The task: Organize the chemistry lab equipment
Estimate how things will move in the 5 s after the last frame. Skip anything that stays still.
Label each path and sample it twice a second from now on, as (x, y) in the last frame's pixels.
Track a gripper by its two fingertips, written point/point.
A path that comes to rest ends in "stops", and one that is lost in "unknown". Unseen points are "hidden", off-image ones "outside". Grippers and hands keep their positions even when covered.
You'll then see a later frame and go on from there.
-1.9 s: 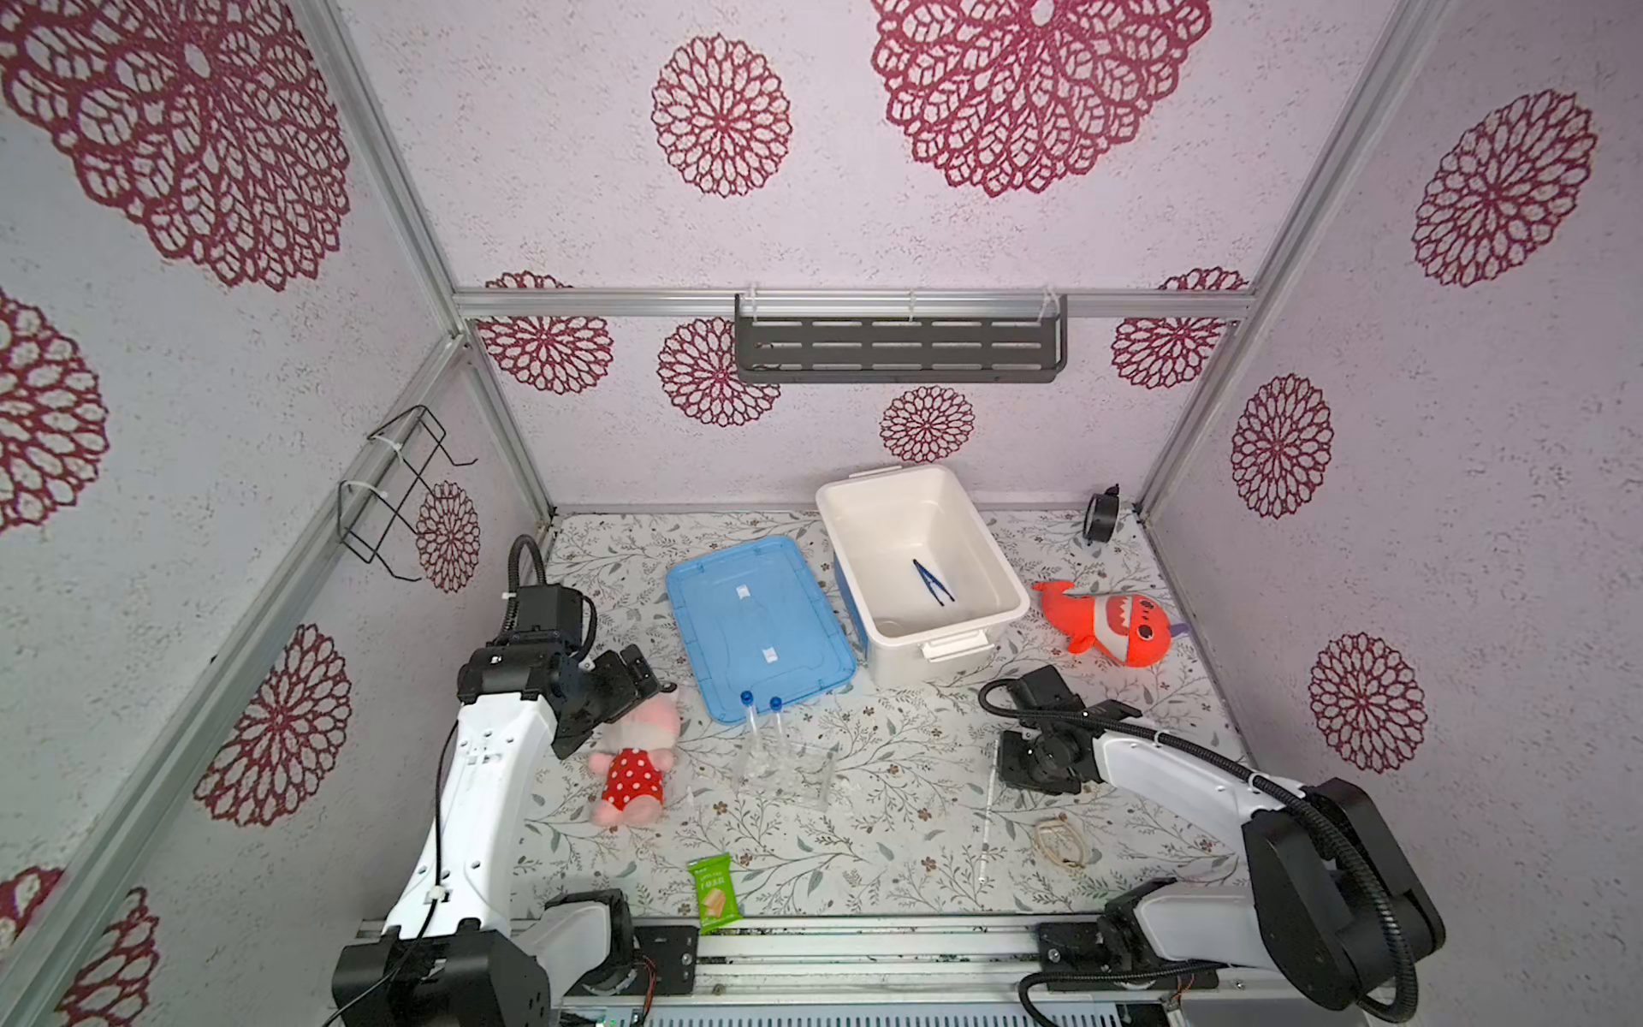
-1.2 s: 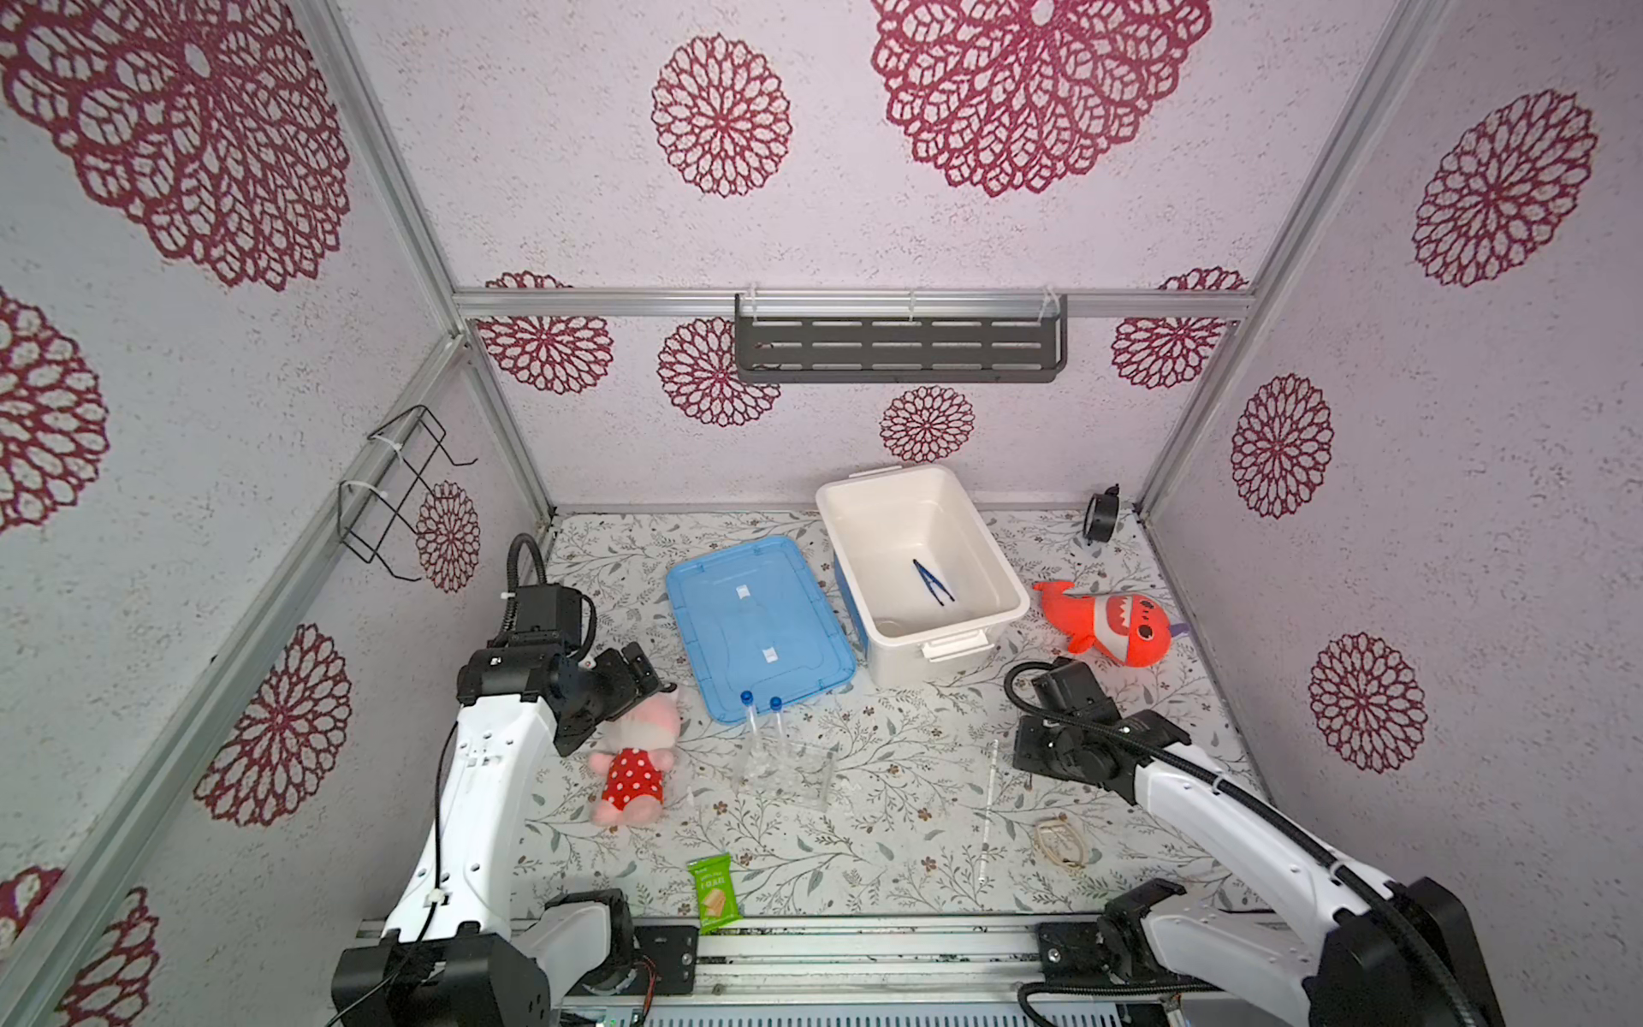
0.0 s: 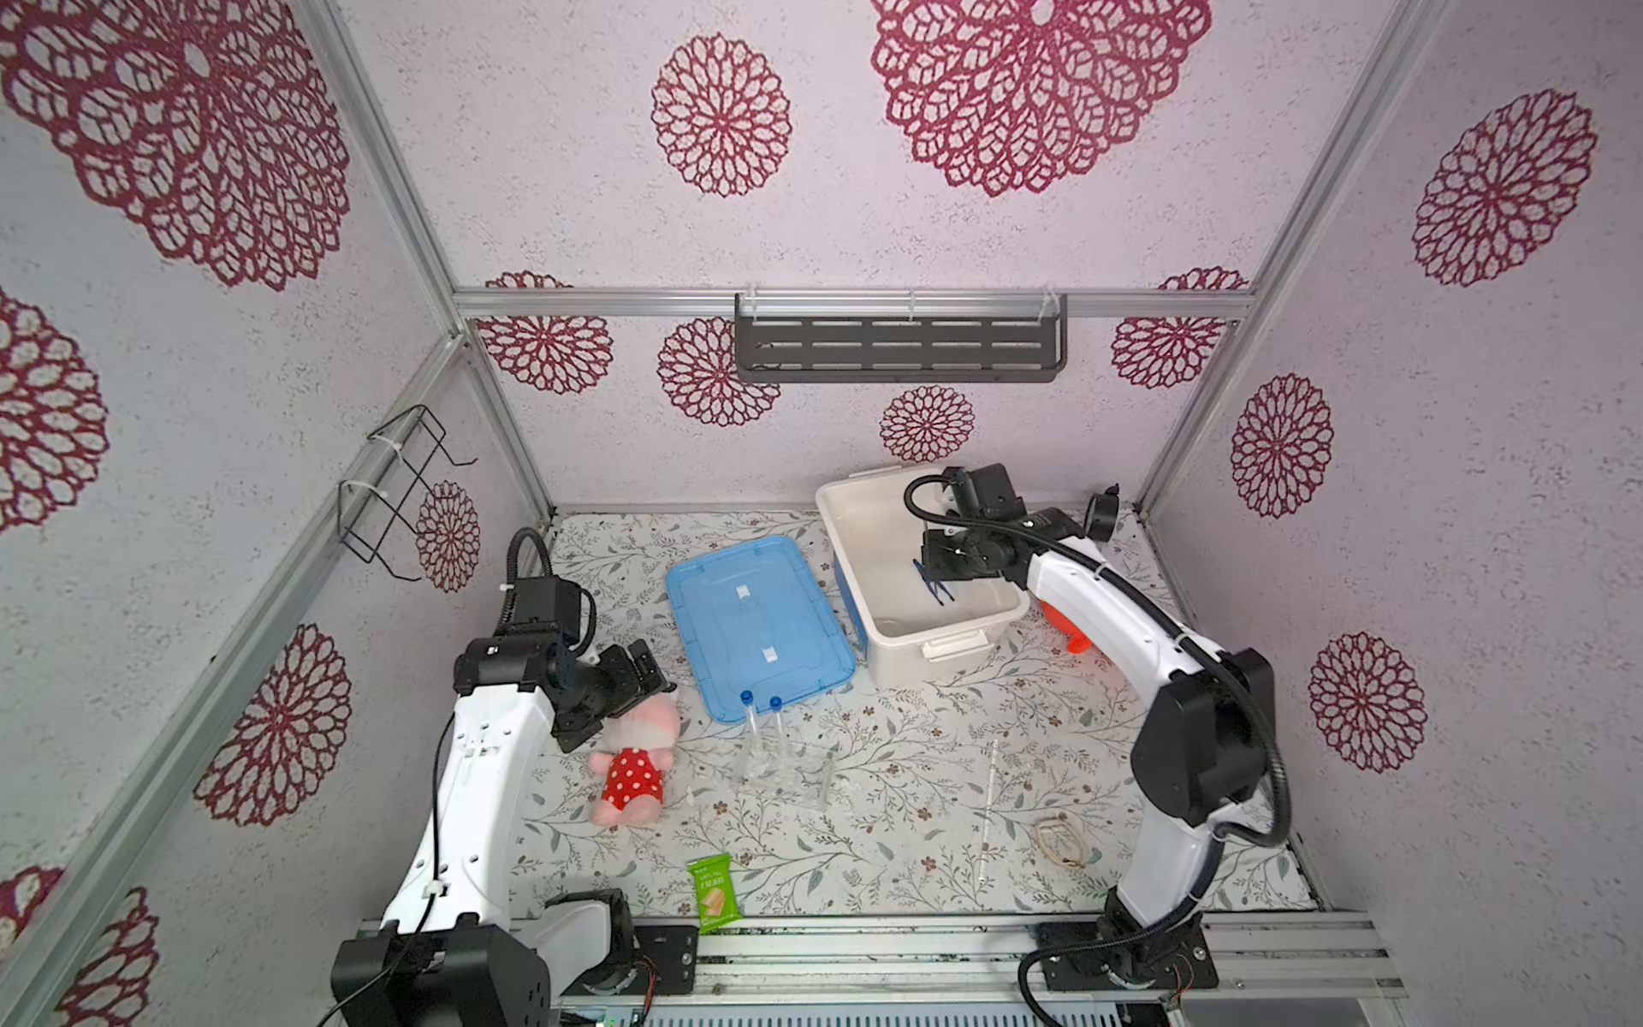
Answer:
robot's left gripper: (604, 723)/(665, 682) (601, 743)/(662, 699) (598, 750)/(660, 707) (596, 754)/(657, 710) (600, 697)/(656, 657) (705, 662)/(769, 652) (795, 681)/(862, 700) (839, 716)/(902, 755) (875, 732)/(931, 778) (927, 746)/(967, 787) (937, 773)/(971, 814)
robot's right gripper: (932, 559)/(933, 559) (902, 579)/(903, 579) (905, 588)/(915, 587) (906, 545)/(930, 544) (982, 592)/(1015, 600) (1002, 745)/(1031, 757) (987, 779)/(1009, 789) (973, 786)/(981, 791) (970, 793)/(973, 796) (1009, 780)/(1022, 801) (1086, 796)/(1101, 820)

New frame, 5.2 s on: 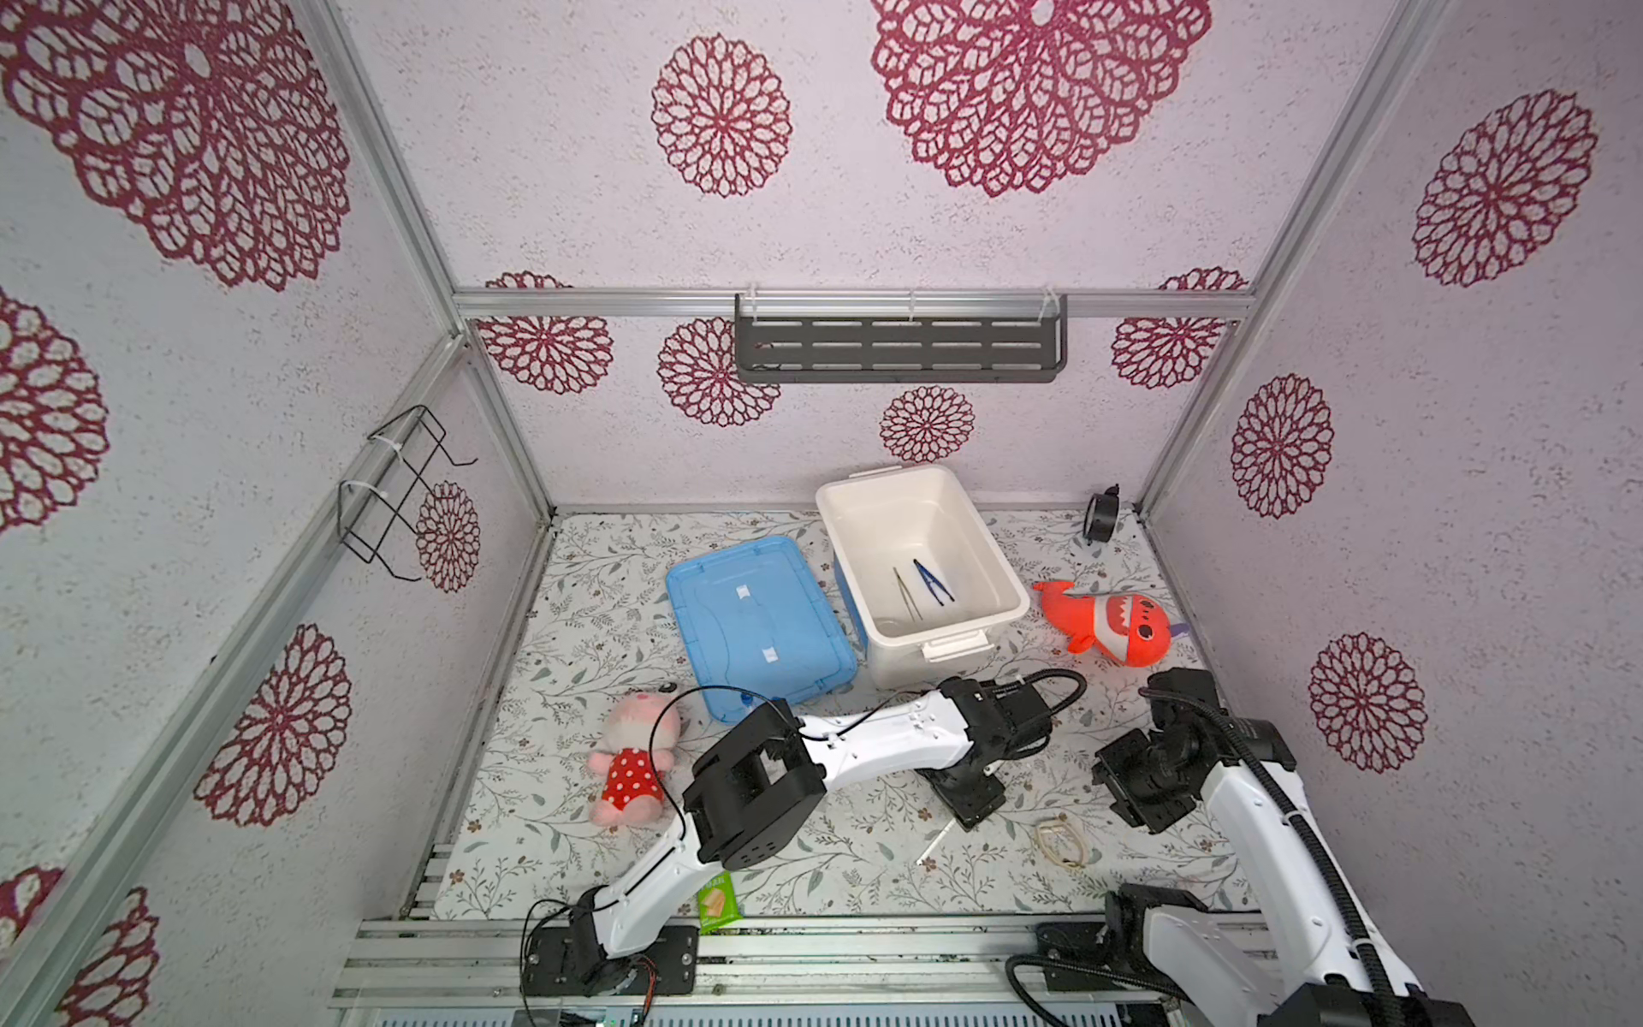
thin white stirring rod: (960, 811) (945, 796) hidden hidden hidden (904, 737) (881, 707) (865, 698) stops
robot's left gripper: (937, 778)/(970, 818) (940, 797)/(953, 816) (924, 796)/(930, 803) (927, 776)/(932, 782) (930, 782)/(934, 786) (909, 765)/(932, 784) (877, 711)/(903, 733) (873, 709)/(898, 729) (880, 698)/(907, 718) (858, 674)/(894, 692) (828, 685)/(871, 698)
robot's right gripper: (1097, 782)/(1113, 806) (1097, 783)/(1110, 800) (1066, 764)/(1084, 791) (1015, 769)/(1034, 801) (991, 757)/(1009, 791) (985, 752)/(1001, 785) (1003, 748)/(1020, 781) (1008, 748)/(1025, 780) (1010, 727)/(1029, 758) (1010, 660)/(1034, 682) (1017, 640)/(1040, 658)

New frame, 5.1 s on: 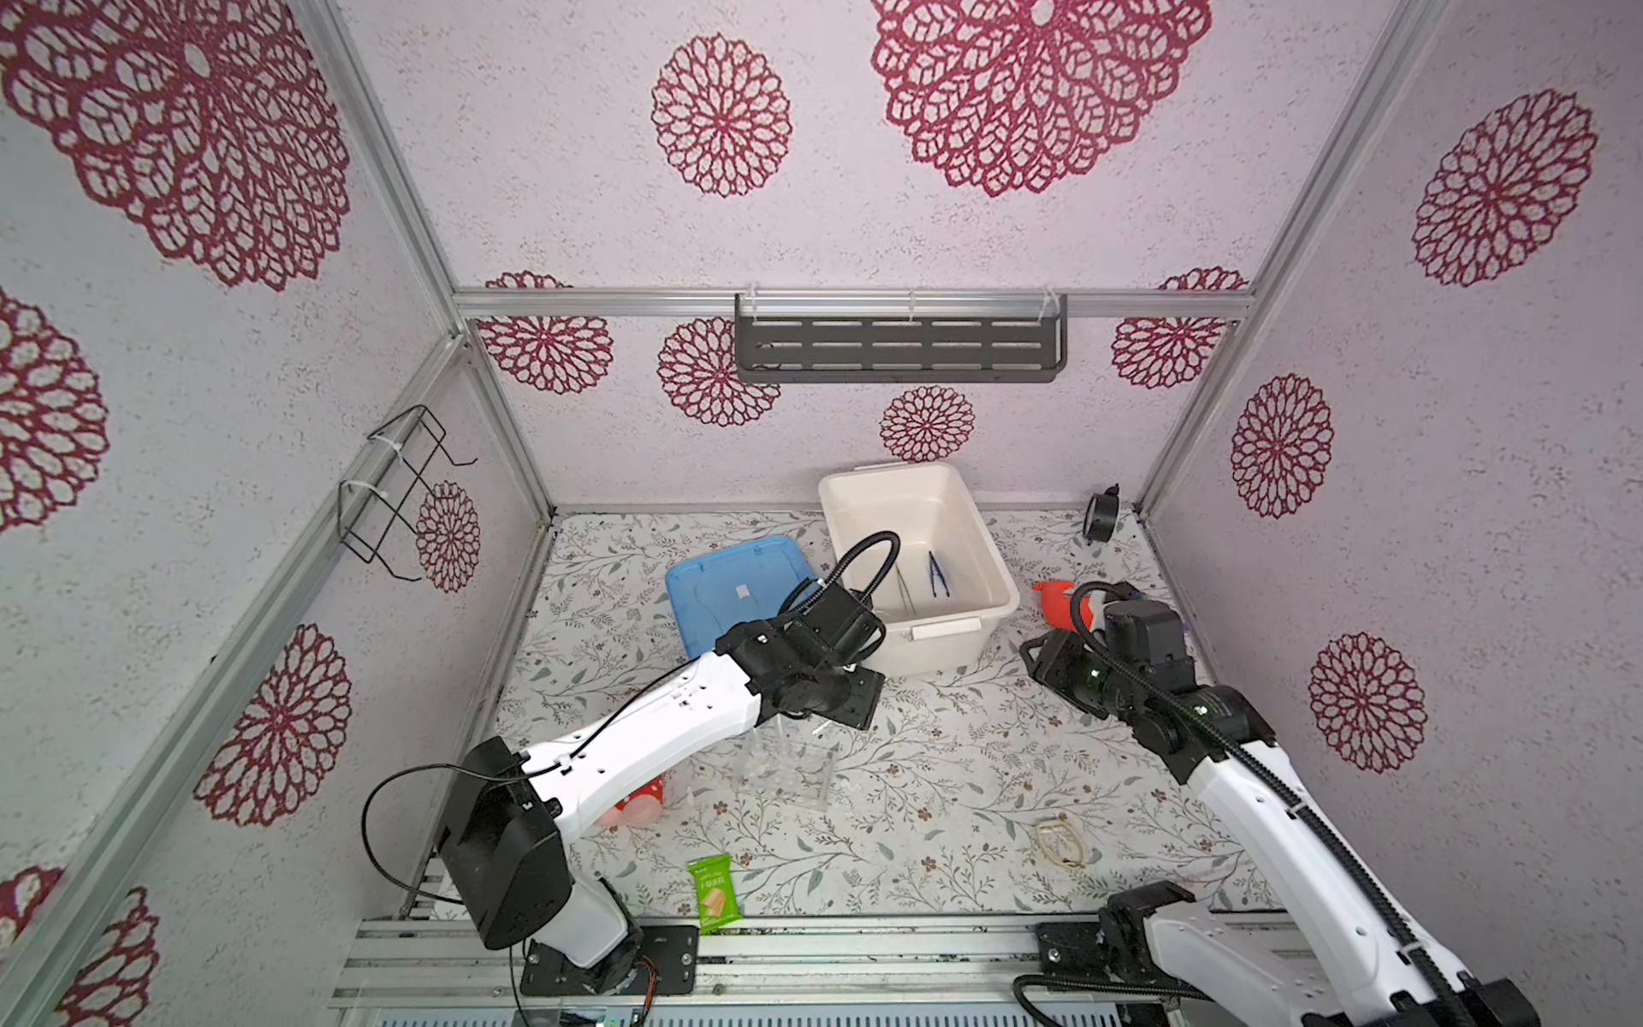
robot's left gripper: (833, 688)/(875, 702) (844, 674)/(888, 690) (867, 652)/(907, 665) (868, 633)/(908, 644) (875, 623)/(914, 632) (868, 614)/(907, 622) (861, 616)/(905, 625) (774, 594)/(828, 600) (659, 625)/(722, 620) (620, 647)/(689, 636) (611, 651)/(681, 638)
robot's right gripper: (1022, 648)/(1045, 664) (1012, 619)/(1040, 634) (1010, 603)/(1037, 620) (1000, 590)/(1025, 605) (1009, 581)/(1021, 589) (1010, 575)/(1028, 587) (1036, 581)/(1061, 594) (952, 714)/(984, 729) (859, 687)/(910, 711) (860, 695)/(918, 715) (869, 694)/(923, 715)

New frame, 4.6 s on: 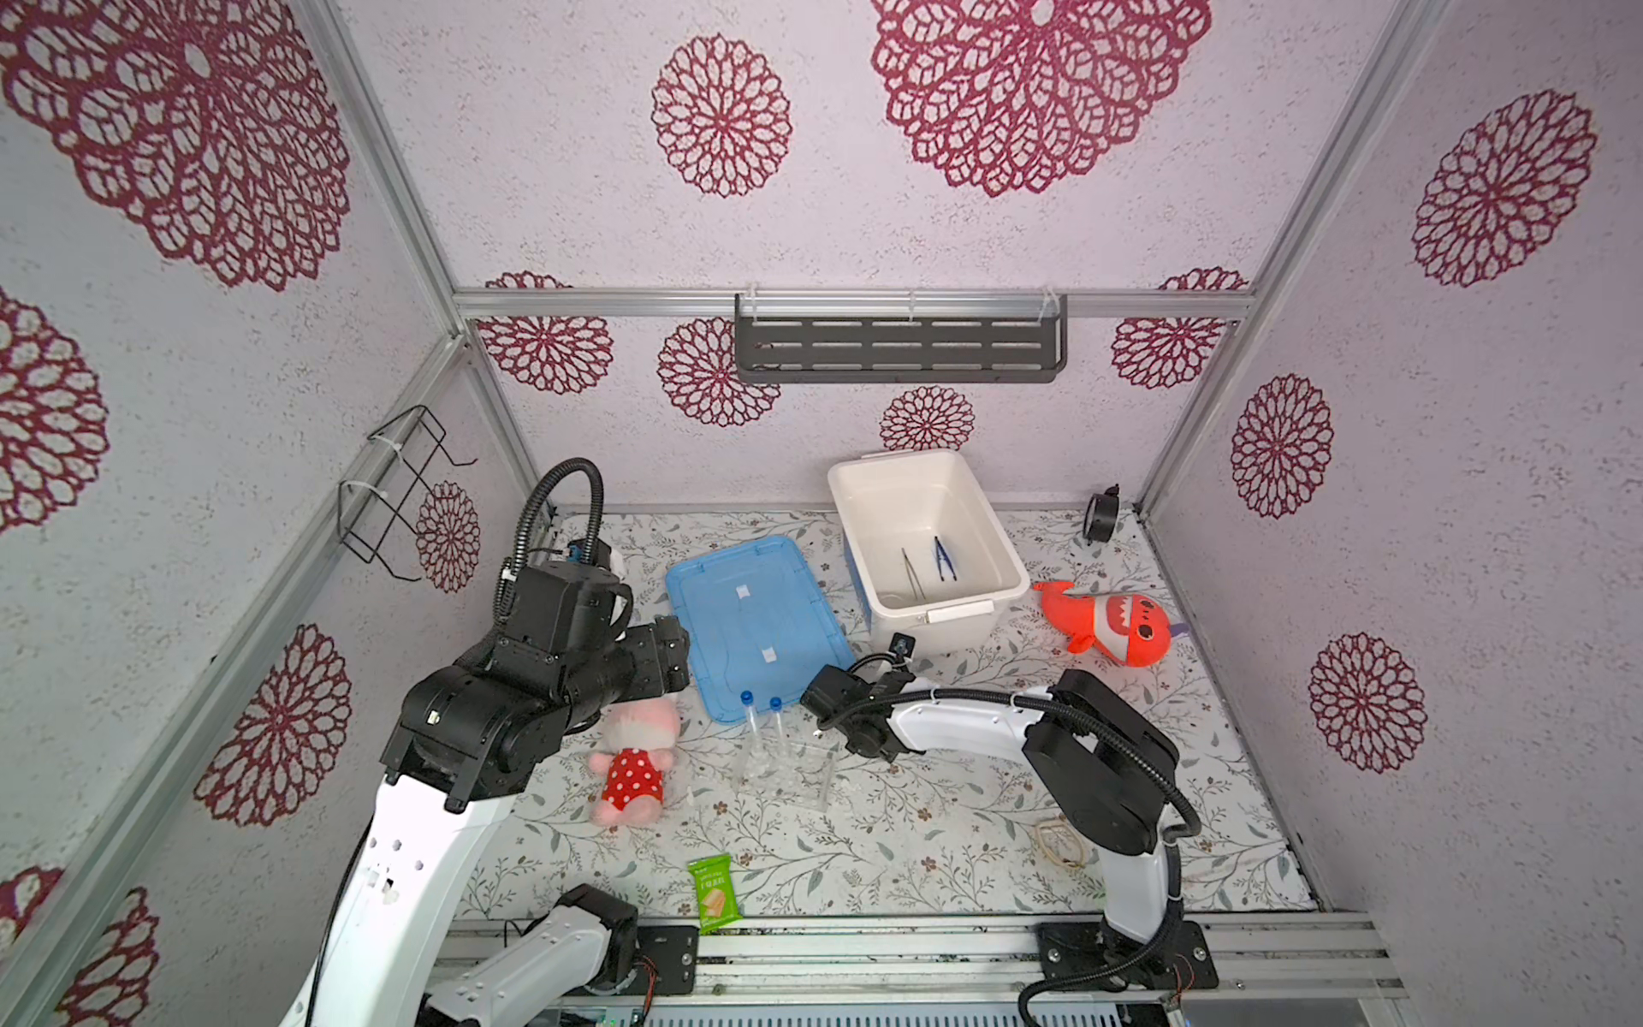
thin white stirring rod: (865, 698) (881, 713) (910, 738) (940, 778) (955, 791) (955, 791) (955, 791) (955, 791) (947, 791) (936, 791) hidden
robot's left gripper: (616, 649)/(686, 638) (613, 651)/(682, 638) (664, 659)/(719, 654) (735, 699)/(783, 711) (782, 710)/(830, 731) (869, 740)/(920, 778) (913, 753)/(962, 798) (931, 783)/(960, 811) (934, 795)/(937, 798) (925, 798)/(928, 801) (942, 797)/(945, 799)
robot's right gripper: (862, 694)/(920, 715) (870, 695)/(924, 716) (915, 724)/(966, 751) (943, 737)/(973, 765) (954, 764)/(973, 784) (990, 746)/(1021, 787) (1102, 724)/(1143, 793) (1118, 753)/(1173, 820) (1124, 754)/(1184, 819) (1040, 782)/(1083, 837) (1015, 762)/(1040, 811)

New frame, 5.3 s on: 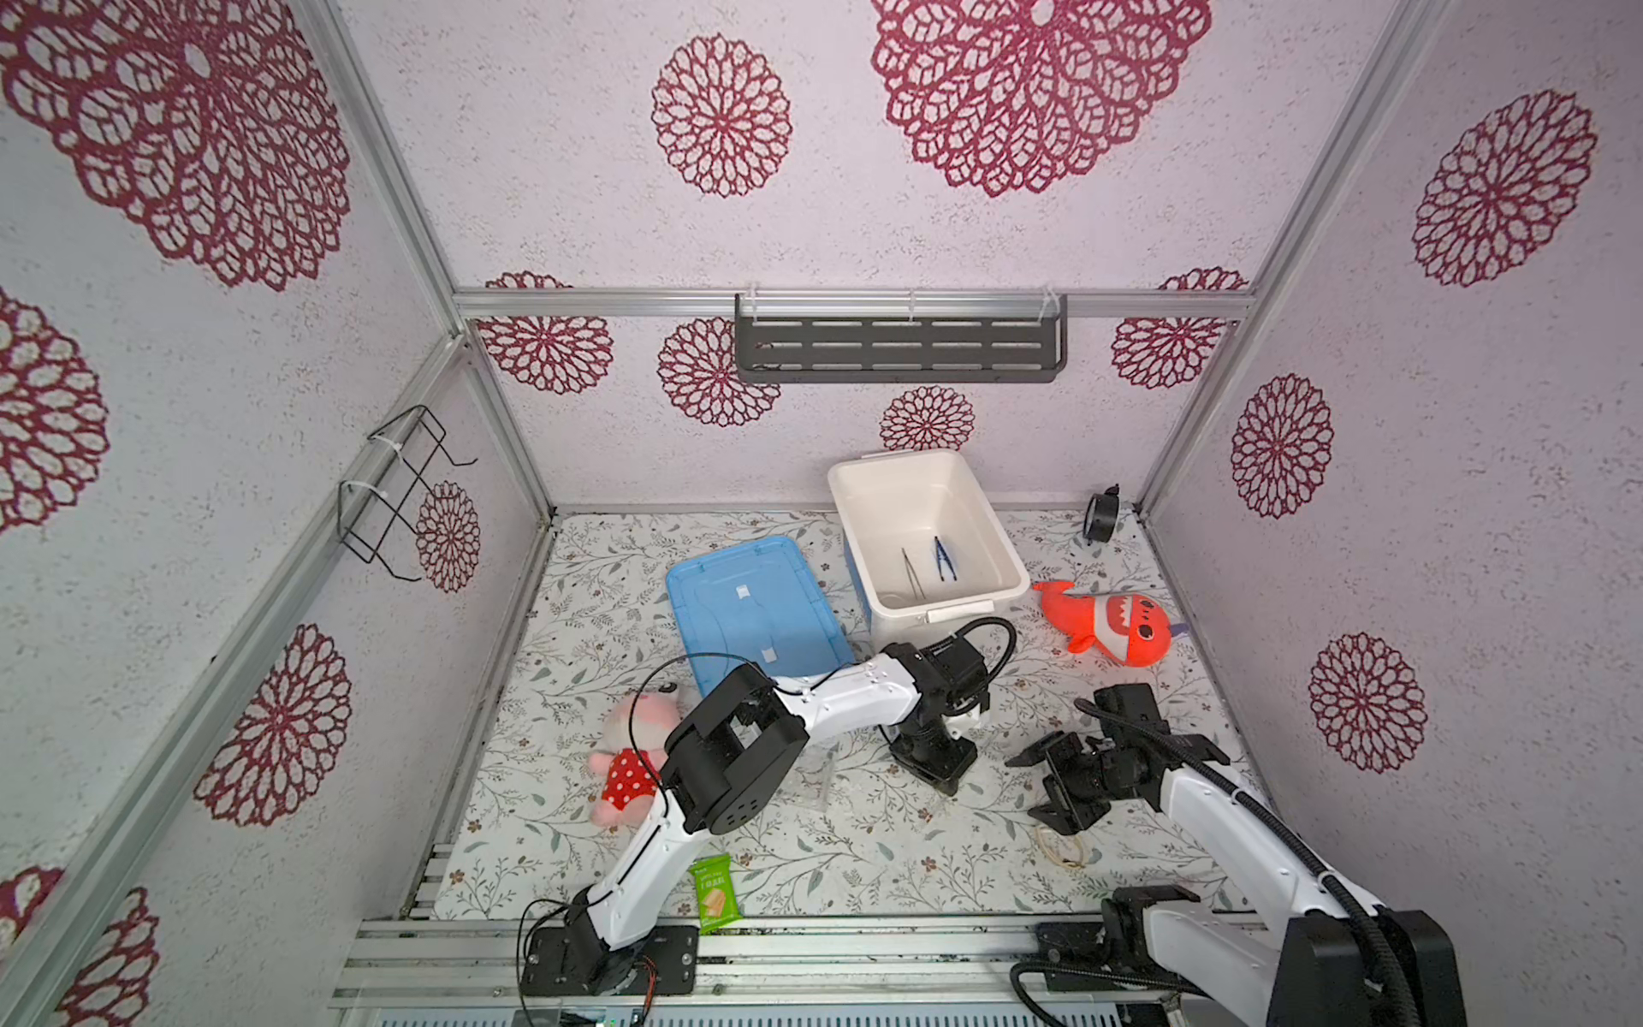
thin white stirring rod: hidden hidden hidden hidden hidden hidden (976, 760) (1004, 657) (937, 566) (888, 546) (885, 551)
robot's left gripper: (950, 790)/(952, 792) (961, 788)/(964, 789) (968, 787)/(971, 788) (973, 784)/(976, 785) (974, 776)/(976, 777) (975, 772)/(978, 773) (970, 742)/(990, 749) (910, 635)/(955, 645) (720, 575)/(772, 561) (633, 634)/(690, 604) (638, 667)/(694, 636)
robot's right gripper: (1008, 765)/(1029, 811) (993, 747)/(1013, 791) (987, 738)/(1006, 767) (981, 740)/(991, 755) (984, 747)/(991, 758) (978, 746)/(983, 754) (990, 730)/(992, 734) (1023, 621)/(1026, 623) (944, 513)/(948, 515) (895, 520)/(898, 522) (900, 529)/(902, 531)

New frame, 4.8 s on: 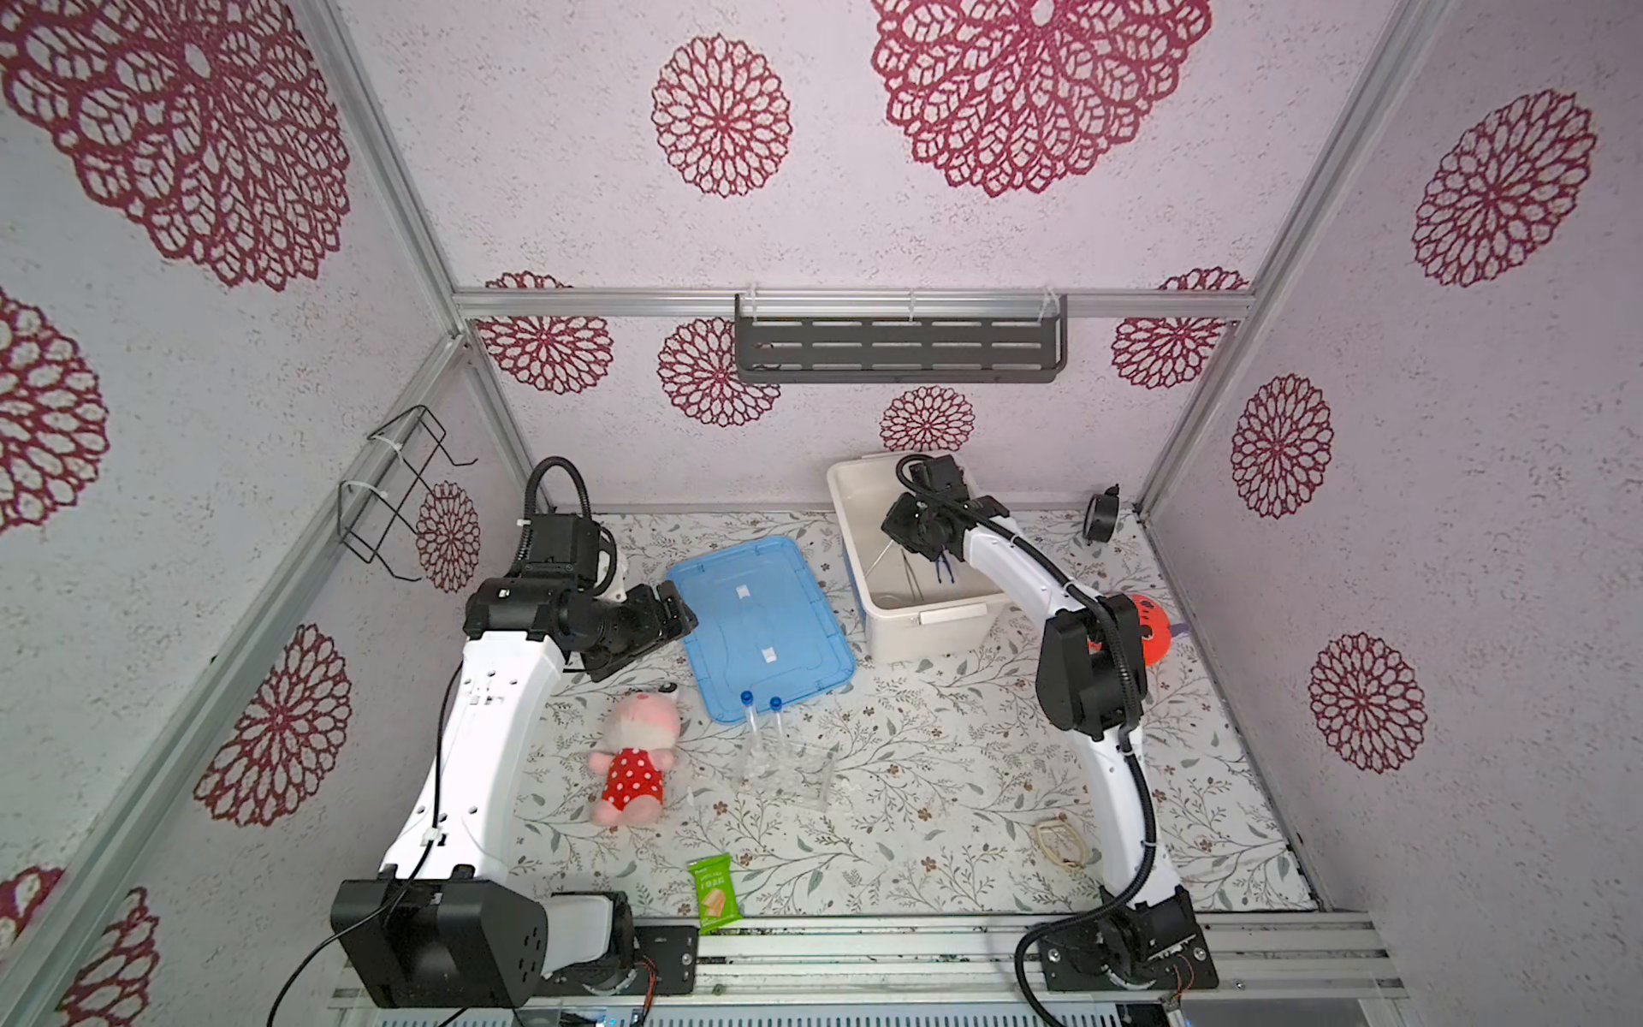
blue plastic lid: (760, 624) (760, 624) (760, 624) (760, 624) (760, 624) (760, 624) (760, 624) (760, 624) (761, 622) (747, 598) (738, 560)
robot's left gripper: (639, 652)/(695, 621) (632, 686)/(688, 651) (620, 699)/(677, 661) (617, 699)/(674, 659) (619, 685)/(674, 644) (624, 655)/(664, 627) (662, 639)/(686, 629) (669, 629)/(683, 624) (677, 628)/(679, 627) (665, 613)/(666, 612) (663, 576)/(664, 574)
robot's right gripper: (897, 525)/(900, 527) (902, 528)/(904, 531) (904, 525)/(907, 528) (904, 531)/(911, 537) (906, 526)/(918, 537) (923, 500)/(935, 513) (967, 513)/(988, 525) (976, 525)/(999, 536) (974, 522)/(999, 534) (971, 518)/(999, 531) (907, 529)/(937, 542)

